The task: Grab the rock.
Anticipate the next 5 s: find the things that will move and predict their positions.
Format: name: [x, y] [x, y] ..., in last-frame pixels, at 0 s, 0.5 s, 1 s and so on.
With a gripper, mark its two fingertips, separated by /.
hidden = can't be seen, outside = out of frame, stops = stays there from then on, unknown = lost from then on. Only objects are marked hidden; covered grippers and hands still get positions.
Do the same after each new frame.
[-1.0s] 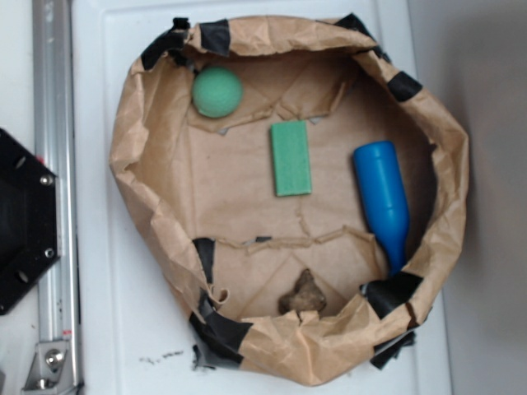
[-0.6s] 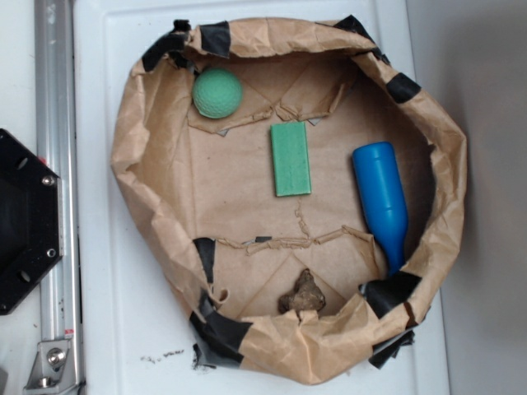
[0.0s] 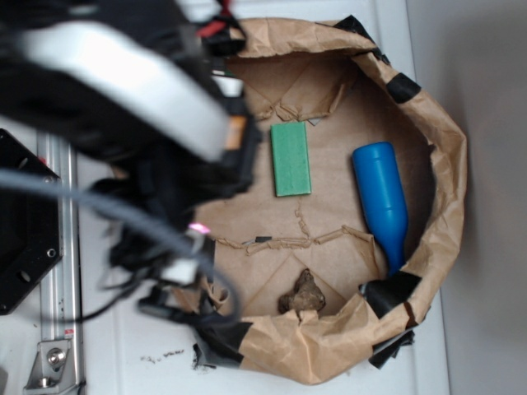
black robot gripper: [221, 148]/[194, 202] [304, 154]/[280, 202] [317, 214]/[287, 260] [305, 249]/[275, 294] [318, 267]/[285, 307] [326, 272]/[291, 311] [331, 251]/[295, 291] [347, 239]/[309, 278] [338, 273]/[300, 309] [335, 285]/[298, 318] [333, 292]/[296, 323]

